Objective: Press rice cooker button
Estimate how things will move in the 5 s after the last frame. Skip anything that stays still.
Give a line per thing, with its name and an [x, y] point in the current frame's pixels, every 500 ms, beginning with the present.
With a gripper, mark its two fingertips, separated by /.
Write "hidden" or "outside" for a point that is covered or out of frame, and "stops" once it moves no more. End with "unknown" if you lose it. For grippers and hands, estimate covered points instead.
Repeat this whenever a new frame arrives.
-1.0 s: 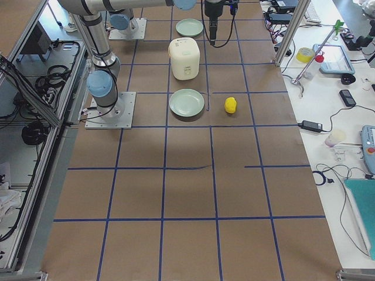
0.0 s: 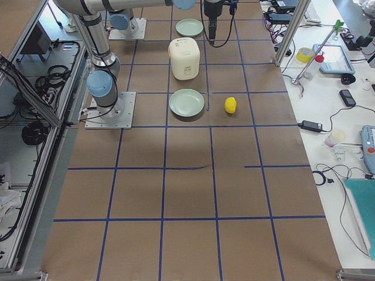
black robot gripper: [212, 45]/[212, 43] [212, 46]/[212, 44] [212, 46]/[212, 44] [212, 46]/[212, 44] [209, 46]/[209, 44] [205, 46]/[205, 44] [194, 47]/[194, 45] [188, 49]/[188, 48] [186, 51]/[186, 49] stops

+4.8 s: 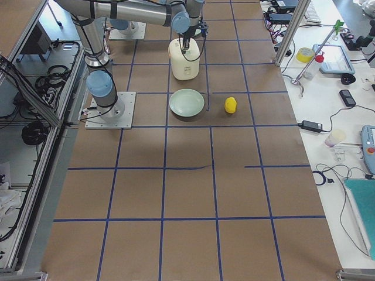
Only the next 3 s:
cream rice cooker lid: [184, 47] [183, 41] [183, 35] [182, 32] [182, 28] stops
black robot gripper: [184, 53]/[184, 52] [192, 50]/[192, 48] [201, 46]/[201, 44] [207, 43]/[207, 41] [213, 40]/[213, 38] [217, 39]/[217, 37] [217, 40]/[217, 39]

